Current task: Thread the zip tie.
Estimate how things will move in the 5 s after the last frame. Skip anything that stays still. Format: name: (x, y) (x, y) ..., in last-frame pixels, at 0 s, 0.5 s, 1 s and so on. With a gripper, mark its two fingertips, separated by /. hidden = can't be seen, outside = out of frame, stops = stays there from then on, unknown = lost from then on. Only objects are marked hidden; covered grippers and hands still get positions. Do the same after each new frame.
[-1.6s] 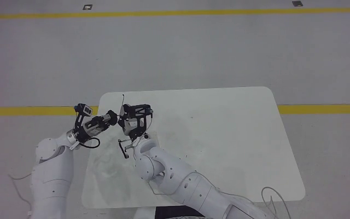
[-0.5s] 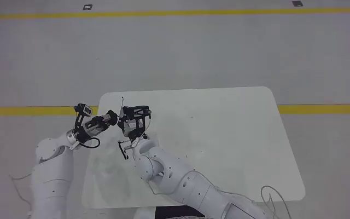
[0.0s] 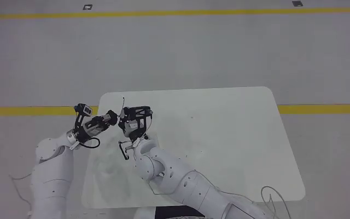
black zip tie: (122, 107) (121, 108) (120, 109) (120, 110) (119, 111) (120, 112) (115, 107) (111, 102) (112, 102) (113, 103) (115, 103)
black zip tie: (110, 117) (110, 117) (110, 117) (110, 117) hidden hidden (106, 112) (105, 110) (106, 110) (108, 112) (110, 113)
robot's left gripper: (116, 114)/(116, 114) (116, 114)/(116, 114) (116, 114)/(116, 114) (116, 114)/(116, 114) (116, 114)/(116, 114) (116, 114)/(116, 114) (114, 110)/(114, 110) (108, 106)/(108, 106) (114, 110)/(114, 110) stops
robot's right gripper: (121, 109)/(122, 109) (123, 109)/(123, 109) (119, 112)/(119, 111) (118, 111)/(119, 111) (118, 113)/(119, 113) (114, 112)/(132, 109) (116, 110)/(141, 110) (117, 111)/(132, 118) (122, 108)/(124, 123) (127, 106)/(121, 125) (119, 109)/(116, 122)

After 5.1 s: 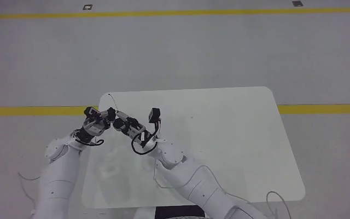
robot's right gripper: (118, 110)/(116, 119) (118, 110)/(117, 117) (120, 110)/(118, 115) (119, 109)/(118, 112) (121, 108)/(119, 113) (121, 110)/(121, 110) (125, 110)/(124, 110) (121, 109)/(120, 114) (119, 109)/(118, 113) (119, 110)/(119, 111) (121, 110)/(121, 110)

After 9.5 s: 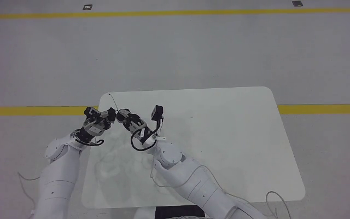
black zip tie: (115, 103) (114, 102) (114, 101) (115, 103) (115, 101) (118, 109) (124, 114) (126, 118) (118, 120) stops
robot's right gripper: (120, 109)/(119, 109) (121, 110)/(121, 110) (120, 109)/(120, 110) (119, 109)/(119, 110) (118, 110)/(118, 110) (120, 111)/(120, 111) (124, 112)/(124, 112) (126, 116)/(126, 116) (131, 115)/(131, 115) (147, 92)/(136, 110) (160, 87)/(147, 105)

